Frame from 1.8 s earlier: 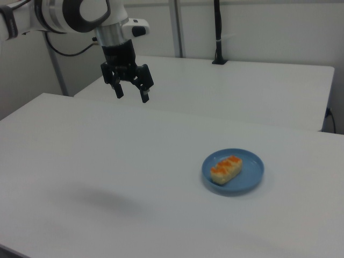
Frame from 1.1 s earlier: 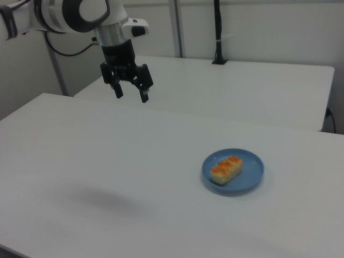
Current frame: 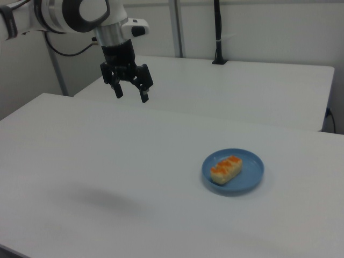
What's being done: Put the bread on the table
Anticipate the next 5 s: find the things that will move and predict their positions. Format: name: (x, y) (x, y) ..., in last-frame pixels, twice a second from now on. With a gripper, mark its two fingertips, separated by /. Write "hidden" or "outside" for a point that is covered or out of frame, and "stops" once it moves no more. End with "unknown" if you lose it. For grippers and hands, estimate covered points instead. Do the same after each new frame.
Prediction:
bread with orange topping: (226, 170) (226, 170) (226, 170) (226, 170) (226, 170) (226, 170) (226, 170) (226, 170) (226, 170) (227, 169) (219, 163)
gripper: (145, 101)/(121, 98) (145, 101)/(121, 98) (145, 101)/(121, 98) (145, 101)/(122, 98) (156, 106)/(132, 102) (192, 121)/(169, 115) (217, 140)/(196, 132) (227, 161)/(209, 149) (230, 171)/(212, 160) (230, 178)/(214, 167) (228, 168)/(221, 164)

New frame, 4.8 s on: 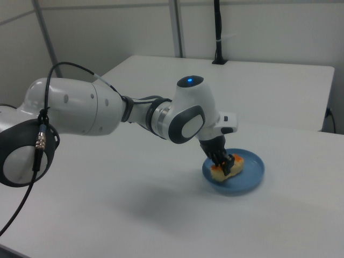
bread with orange topping: (227, 168) (201, 154) (174, 141) (181, 161) (207, 200) (219, 220) (222, 230) (223, 233) stops
gripper: (227, 174)/(220, 170) (213, 154)/(206, 151) (167, 136)/(159, 135) (186, 162)/(176, 160) (212, 204)/(201, 203) (226, 226)/(214, 225) (231, 234)/(217, 232) (244, 233)/(211, 229) (229, 188)/(199, 178) (184, 125)/(164, 115) (141, 99)/(125, 90)

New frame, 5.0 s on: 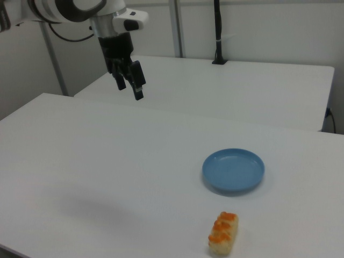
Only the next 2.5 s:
gripper: (139, 99)/(123, 90) (138, 101)/(118, 94) (138, 100)/(116, 95) stops

